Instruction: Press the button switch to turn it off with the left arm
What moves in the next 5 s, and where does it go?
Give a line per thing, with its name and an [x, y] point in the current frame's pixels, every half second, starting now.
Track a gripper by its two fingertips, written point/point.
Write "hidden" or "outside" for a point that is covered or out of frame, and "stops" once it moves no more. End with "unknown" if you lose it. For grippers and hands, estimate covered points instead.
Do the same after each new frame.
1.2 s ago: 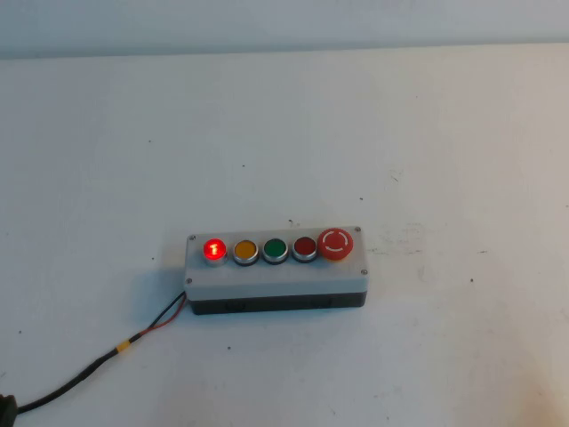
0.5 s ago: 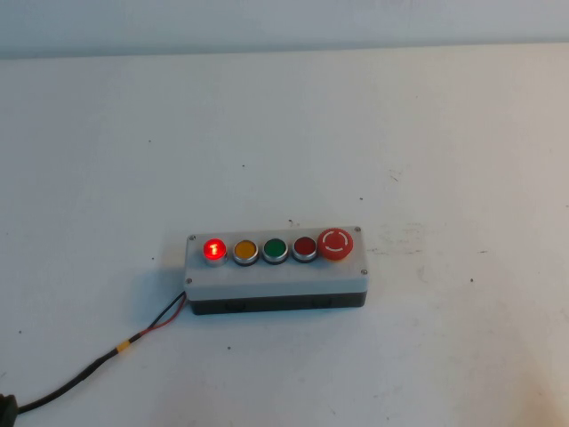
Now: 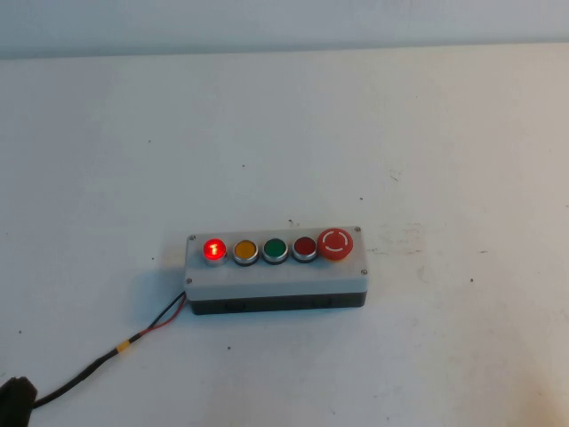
robot's left gripper: [23, 392]/[23, 392] [27, 363]/[27, 363] [69, 273]/[69, 273] [205, 230]/[205, 230] [216, 235]/[216, 235] [213, 241]/[213, 241] [211, 245]/[211, 245] [214, 217]/[214, 217] [133, 194]/[133, 194] [49, 290]/[49, 290] [44, 301]/[44, 301]

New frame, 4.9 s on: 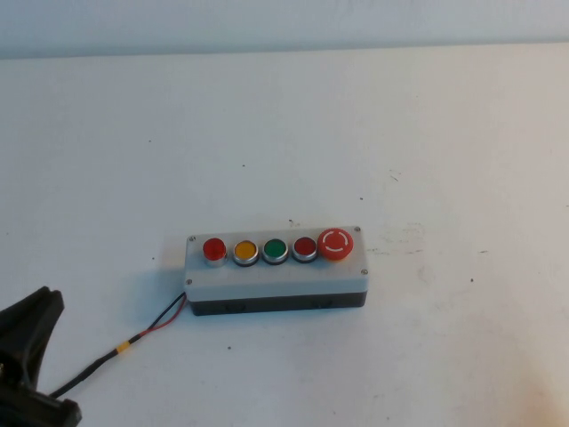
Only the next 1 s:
robot's left gripper: [52, 303]/[52, 303] outside [26, 411]/[26, 411]

